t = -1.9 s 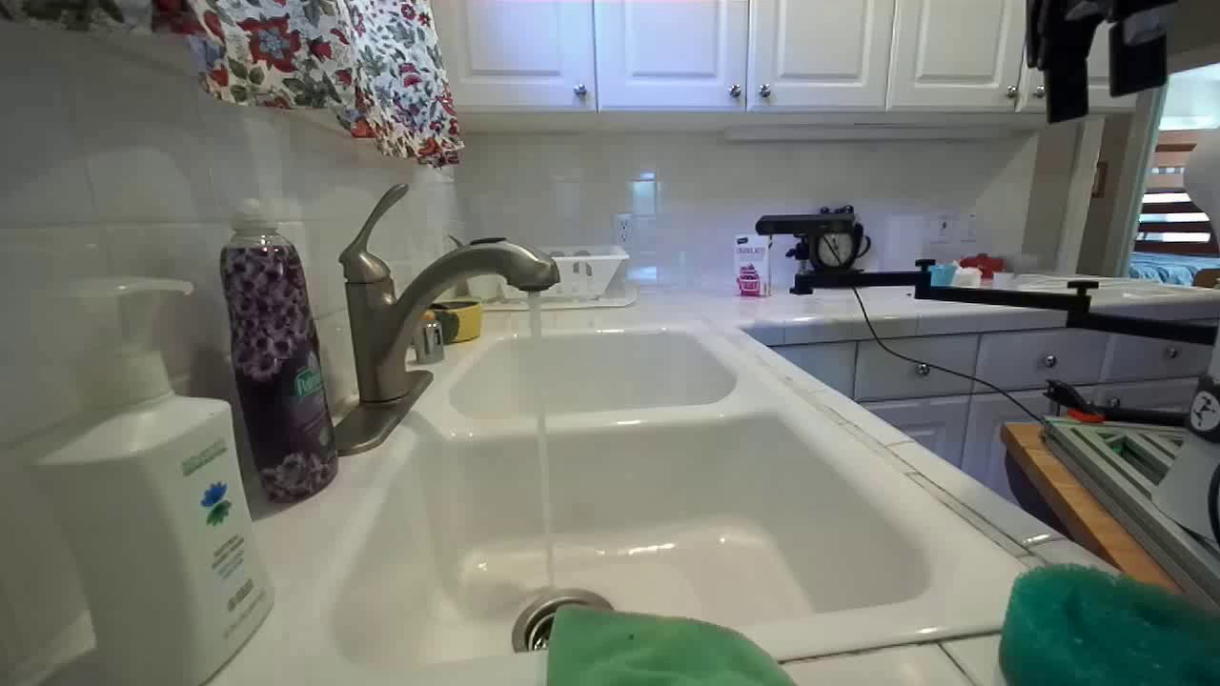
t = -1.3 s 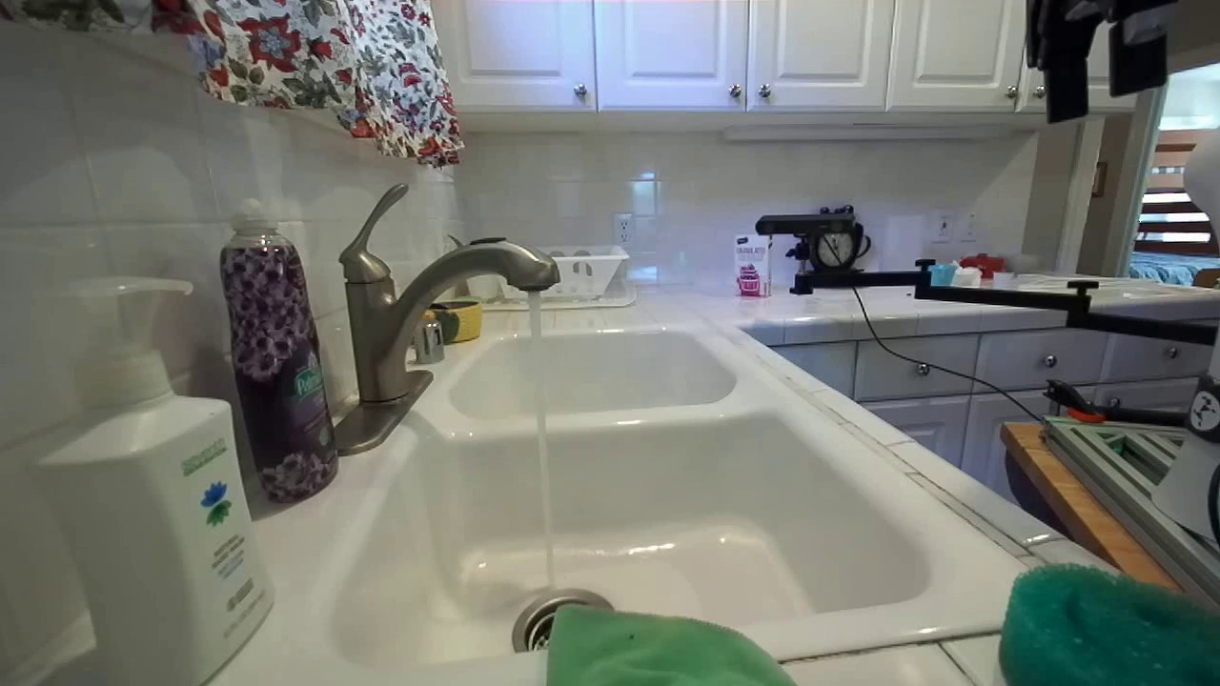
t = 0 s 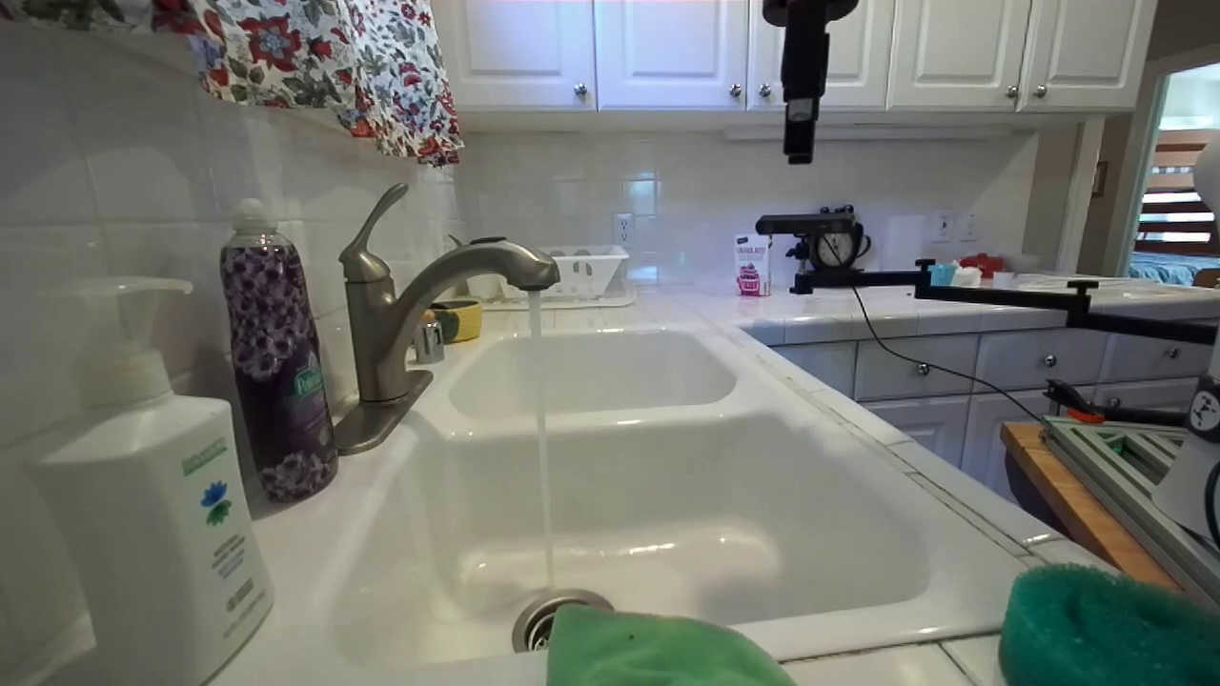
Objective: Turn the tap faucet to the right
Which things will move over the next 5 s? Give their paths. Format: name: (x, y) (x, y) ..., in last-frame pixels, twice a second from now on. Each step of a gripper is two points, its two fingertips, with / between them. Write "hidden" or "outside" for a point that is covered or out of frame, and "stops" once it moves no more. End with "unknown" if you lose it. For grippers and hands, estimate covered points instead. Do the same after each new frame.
gripper: (796, 164)/(795, 157) (700, 159)/(695, 152) (632, 154)/(617, 147) (578, 181)/(555, 175) (573, 179)/(548, 174) (550, 207)/(521, 206) (534, 226)/(503, 227) (525, 241)/(497, 242) (523, 251)/(498, 253) stops

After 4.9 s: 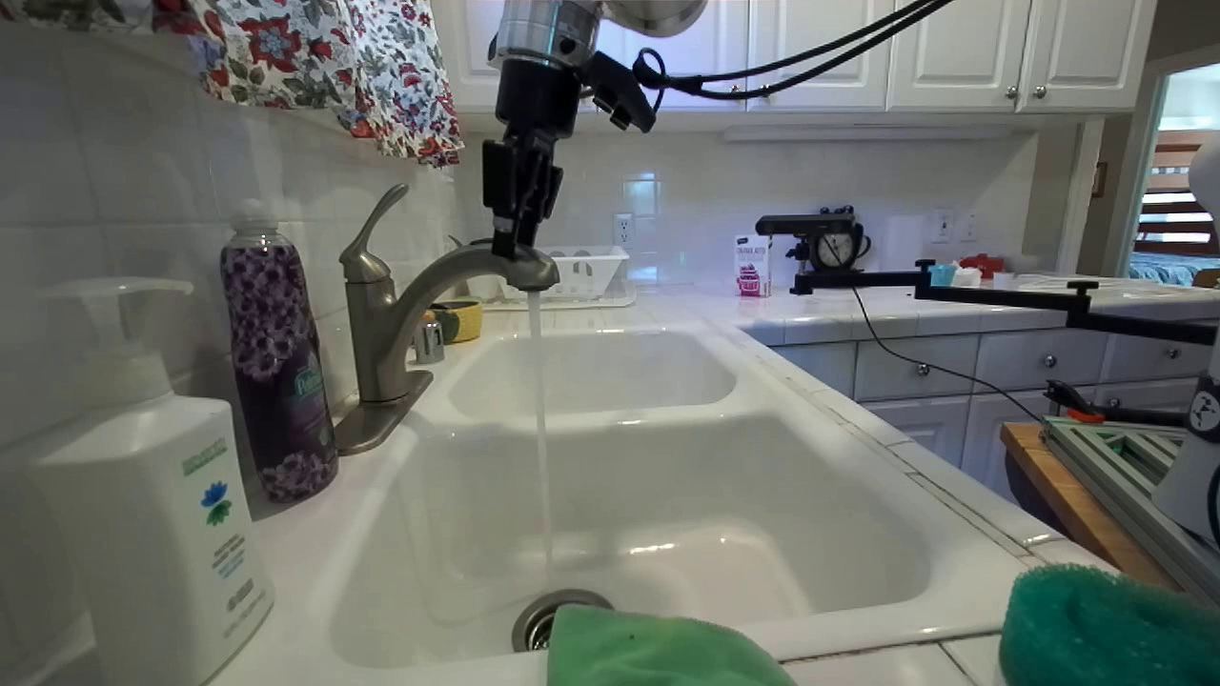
gripper: (520, 256)/(503, 257) (523, 254)/(507, 255) (535, 255)/(518, 256) (544, 252)/(530, 253) (553, 250)/(541, 252) (565, 246)/(556, 249) (574, 239)/(567, 243) (558, 232)/(552, 234) (562, 242)/(562, 242) (549, 260)/(549, 260) (542, 263)/(542, 263)

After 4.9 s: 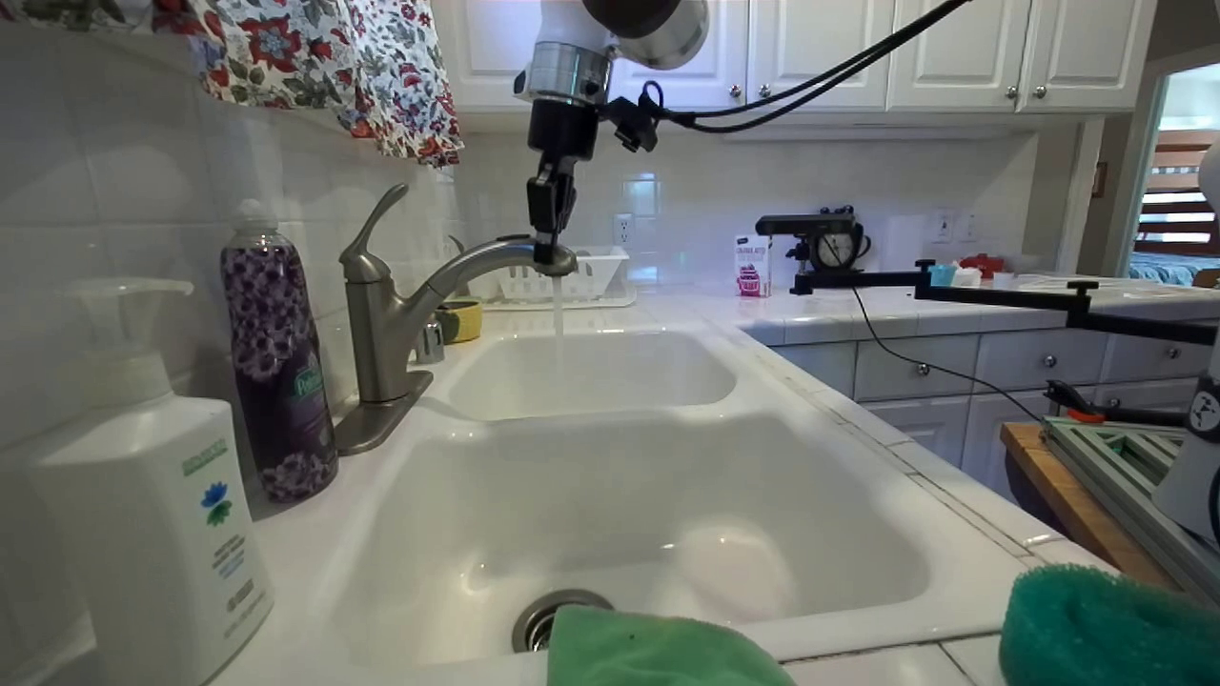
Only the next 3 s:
gripper: (543, 263)/(543, 263) (545, 261)/(544, 261) (547, 258)/(547, 258) (552, 256)/(551, 256) (552, 238)/(552, 239) (601, 174)/(601, 174) (639, 144)/(635, 139)

